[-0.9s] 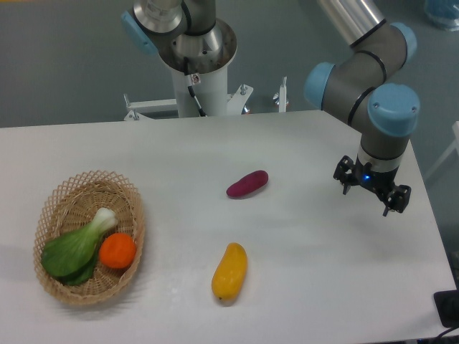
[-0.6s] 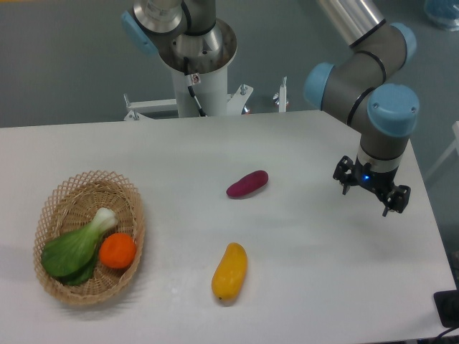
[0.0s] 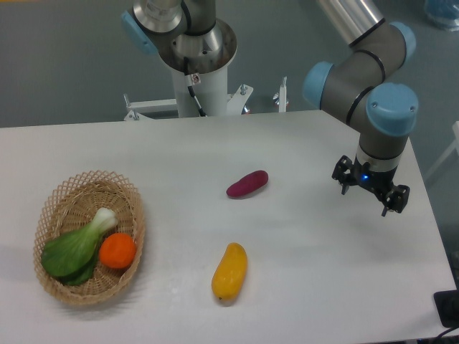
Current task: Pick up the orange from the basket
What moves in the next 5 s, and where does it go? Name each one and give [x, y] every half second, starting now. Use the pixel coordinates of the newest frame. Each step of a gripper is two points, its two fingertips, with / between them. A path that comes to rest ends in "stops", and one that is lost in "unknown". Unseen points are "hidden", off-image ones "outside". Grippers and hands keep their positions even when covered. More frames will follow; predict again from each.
gripper: [384, 213]/[346, 193] [354, 223]/[316, 204] [309, 229]/[269, 214] [239, 239]/[202, 223] [173, 244]/[148, 216] [137, 251]/[126, 217] [121, 267]/[115, 231] [117, 267]/[114, 230] [118, 270]/[115, 233] [117, 268]/[115, 242] [112, 265]/[106, 238]

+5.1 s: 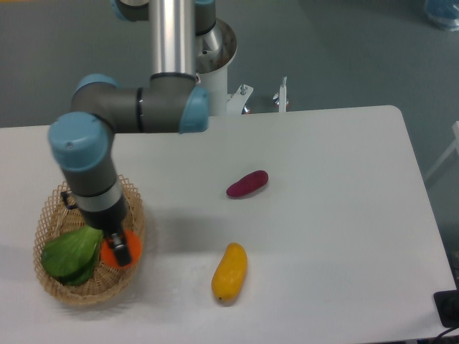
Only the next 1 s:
orange: [121, 249] [237, 230] [290, 216]
gripper: [122, 263]/[114, 238] [247, 239]/[223, 222] [304, 223]/[277, 209]

